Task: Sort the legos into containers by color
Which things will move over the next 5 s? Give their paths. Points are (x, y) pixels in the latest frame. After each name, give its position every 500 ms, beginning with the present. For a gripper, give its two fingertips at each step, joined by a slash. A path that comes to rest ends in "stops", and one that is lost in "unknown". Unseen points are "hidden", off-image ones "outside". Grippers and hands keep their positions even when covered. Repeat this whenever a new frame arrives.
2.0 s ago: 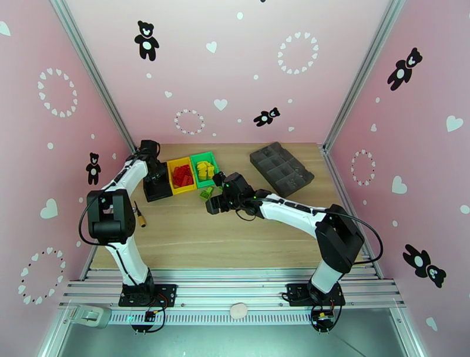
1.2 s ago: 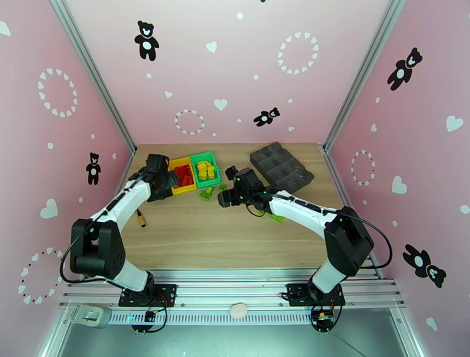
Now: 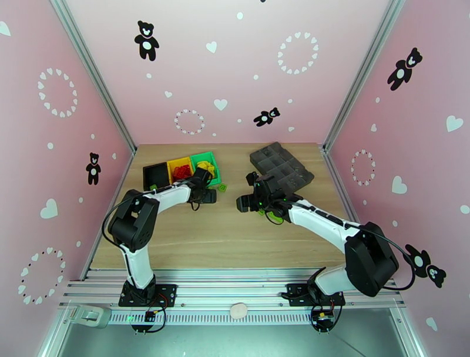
left gripper: (199, 197)/(211, 198) (202, 195)/(210, 197) (202, 195)/(210, 198) (178, 187)/(185, 189) (152, 178)/(159, 181) (153, 179)/(164, 180) (167, 182)/(180, 183) (203, 199)/(216, 201) (204, 199)/(217, 201) (214, 202)/(226, 204) (234, 209)/(245, 212)
right gripper: (242, 208)/(244, 197) (242, 208)/(244, 197) (242, 208)/(244, 197) (241, 208)/(243, 197) (241, 208)/(243, 197) (244, 207)/(247, 195) (254, 204)/(256, 193) (258, 206)/(260, 195) (250, 208)/(252, 198) (252, 210)/(255, 200) (268, 211)/(272, 200)

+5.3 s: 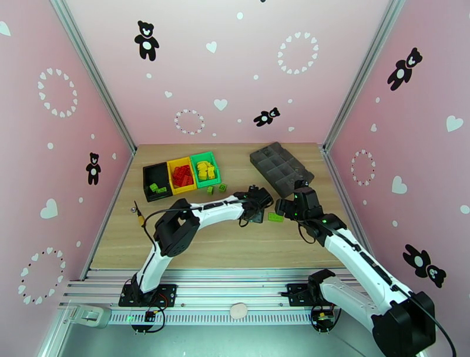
left gripper: (248, 214)/(258, 217) (248, 216)/(256, 220) (228, 200)/(236, 203) (179, 184)/(186, 187) (160, 178)/(167, 180) (156, 176)/(166, 177) (171, 185)/(183, 185) (190, 194)/(203, 195) (203, 191)/(214, 193) stops
right gripper: (279, 212)/(283, 201) (279, 213)/(283, 202) (268, 213)/(272, 202) (232, 212)/(234, 201) (224, 212)/(225, 201) (240, 209)/(242, 198) (239, 207)/(241, 196) (234, 206)/(236, 195) (244, 209)/(246, 198) stops

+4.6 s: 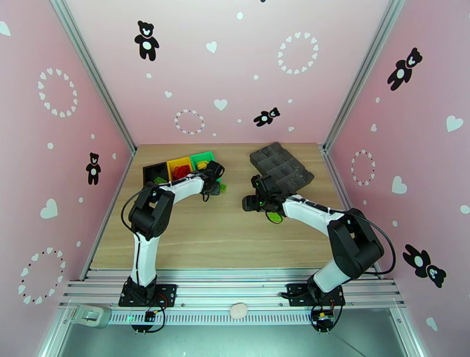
left gripper: (208, 190)/(214, 192) (206, 193)/(211, 195) (168, 180)/(174, 182) (155, 179)/(161, 181) (152, 178)/(163, 178) (163, 177)/(176, 177) (199, 188)/(212, 189) (216, 190)/(228, 192) (220, 187)/(227, 189) (215, 187)/(223, 189) (187, 182)/(194, 184)
right gripper: (247, 208)/(249, 197) (247, 207)/(249, 196) (231, 206)/(234, 195) (204, 203)/(205, 192) (199, 201)/(200, 190) (216, 202)/(217, 191) (242, 203)/(244, 192) (254, 206)/(256, 195) (254, 206)/(256, 195) (251, 205)/(254, 194) (236, 206)/(239, 195)

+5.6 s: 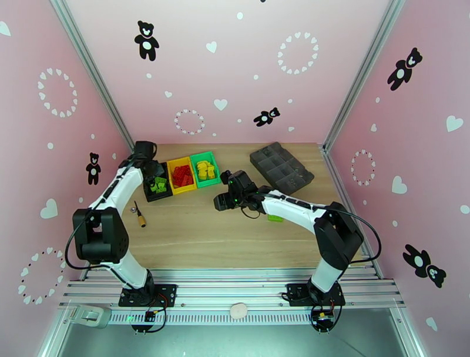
long lime green brick: (275, 217) (275, 217) (275, 217) (275, 217) hidden hidden hidden hidden (224, 195) (198, 190) (181, 182)
left gripper: (154, 176)/(160, 178) (153, 176)/(164, 176) (168, 173)/(181, 173) (208, 186)/(222, 188) (218, 192)/(231, 194) (211, 192)/(225, 193) (203, 194)/(216, 195) (190, 187)/(203, 187) (162, 180)/(175, 179) (149, 178)/(161, 177) (144, 178)/(156, 176)
right gripper: (219, 207)/(220, 196) (231, 211)/(233, 200) (247, 210)/(249, 199) (263, 214)/(266, 203) (259, 219)/(262, 208) (251, 223)/(254, 213) (258, 223)/(260, 216) (254, 216)/(256, 209) (228, 203)/(230, 196) (197, 195)/(200, 188) (181, 187)/(183, 180)

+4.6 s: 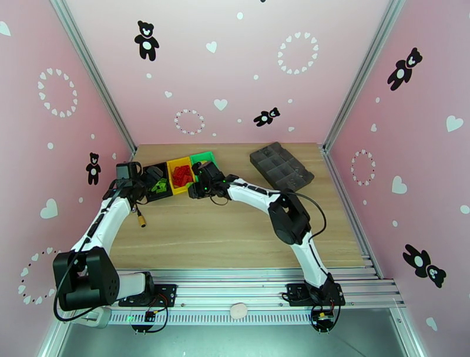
long lime green brick: (191, 189) (178, 181) (164, 173) (162, 167) (162, 171) (157, 186) (156, 189) (156, 189) hidden (156, 189) hidden
left gripper: (147, 178)/(159, 176) (143, 177)/(155, 175) (137, 176)/(149, 174) (135, 175)/(148, 173) (137, 176)/(150, 175) (137, 176)/(150, 175) (137, 174)/(151, 172) (151, 169)/(167, 168) (168, 157)/(187, 154) (161, 142)/(183, 136) (157, 160)/(178, 157)
right gripper: (191, 193)/(193, 187) (178, 185)/(180, 179) (165, 178)/(167, 171) (162, 173)/(165, 167) (161, 175)/(163, 168) (156, 182)/(157, 172) (162, 184)/(163, 172) (194, 182)/(196, 170) (236, 172)/(243, 160) (256, 164)/(275, 156) (276, 175)/(307, 172)

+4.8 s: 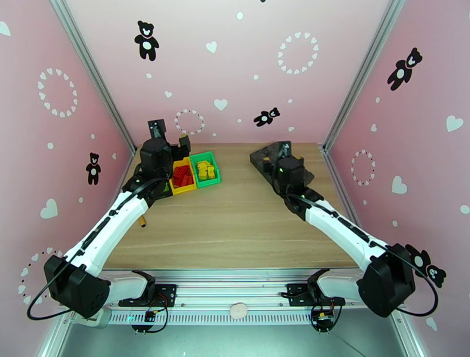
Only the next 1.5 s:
left gripper: (163, 141)/(184, 137) (148, 189)/(169, 187) (139, 196)/(167, 189) (139, 194)/(167, 187)
right gripper: (266, 163)/(297, 159) (291, 192)/(320, 192) (288, 197)/(316, 198) (287, 194)/(316, 195)

